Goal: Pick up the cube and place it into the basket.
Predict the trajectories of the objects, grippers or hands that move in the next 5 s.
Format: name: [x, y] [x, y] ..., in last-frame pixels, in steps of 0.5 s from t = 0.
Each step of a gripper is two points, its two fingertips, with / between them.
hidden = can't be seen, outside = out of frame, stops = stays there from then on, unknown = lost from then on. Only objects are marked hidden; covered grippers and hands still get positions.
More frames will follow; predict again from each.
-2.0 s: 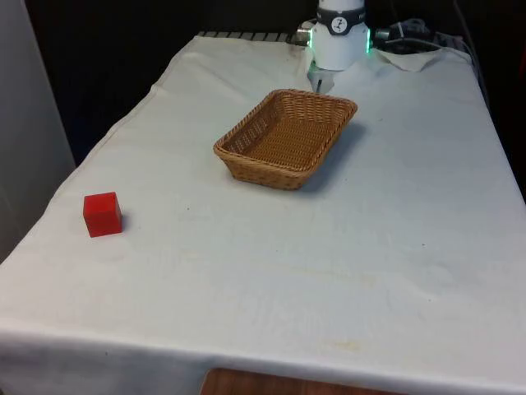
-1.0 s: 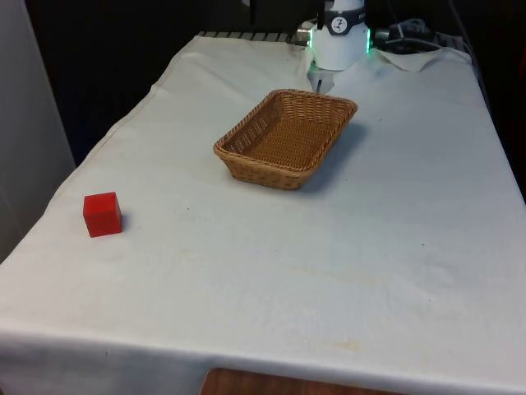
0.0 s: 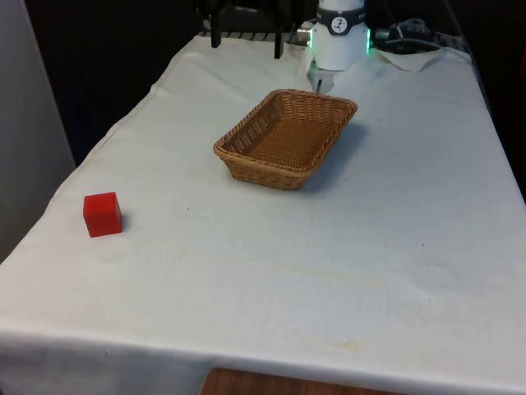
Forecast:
black robot gripper: [215, 46]/[278, 58] [199, 58]/[259, 72] [193, 67]/[250, 84] [186, 77]/[240, 97] [175, 89]/[226, 111] [160, 98]/[208, 123] [145, 112]/[188, 138] [129, 126]/[168, 154] [114, 140]/[150, 170] [102, 156]/[134, 187] [90, 172]/[117, 203]

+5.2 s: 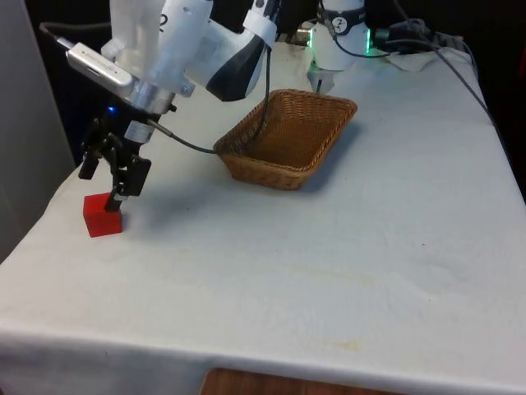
red cube: [103, 215] [103, 215] [103, 215] [102, 215] [98, 213] [95, 197] [104, 166] [116, 142] [133, 126] [153, 112] [173, 97]
black robot gripper: [85, 178]/[111, 210] [83, 191]/[106, 223] [88, 197]/[108, 230] [94, 201]/[109, 231] [94, 202]/[102, 228] [92, 186]/[99, 212] [100, 156]/[109, 180] [112, 133]/[122, 156] [128, 117]/[139, 139] [146, 103]/[160, 125] [165, 89]/[182, 111]

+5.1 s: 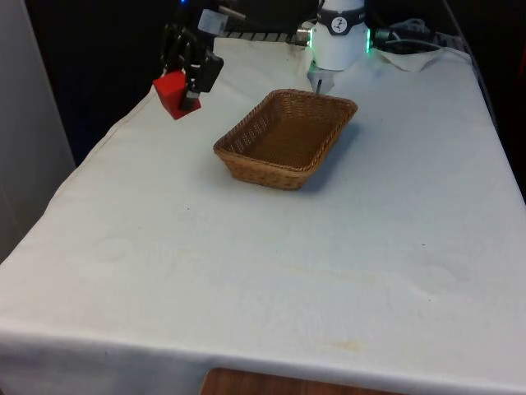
red cube: [177, 95] [207, 85] [236, 80] [256, 85] [275, 94] [282, 111] [289, 128] [296, 137] stops
black robot gripper: [168, 86]/[186, 108] [199, 78]/[216, 99] [227, 75]/[245, 94] [247, 80]/[267, 99] [265, 89]/[286, 106] [273, 106]/[293, 124] [278, 120]/[301, 138] [275, 118]/[309, 138] [269, 103]/[303, 122] [265, 78]/[300, 96] [259, 51]/[296, 70]

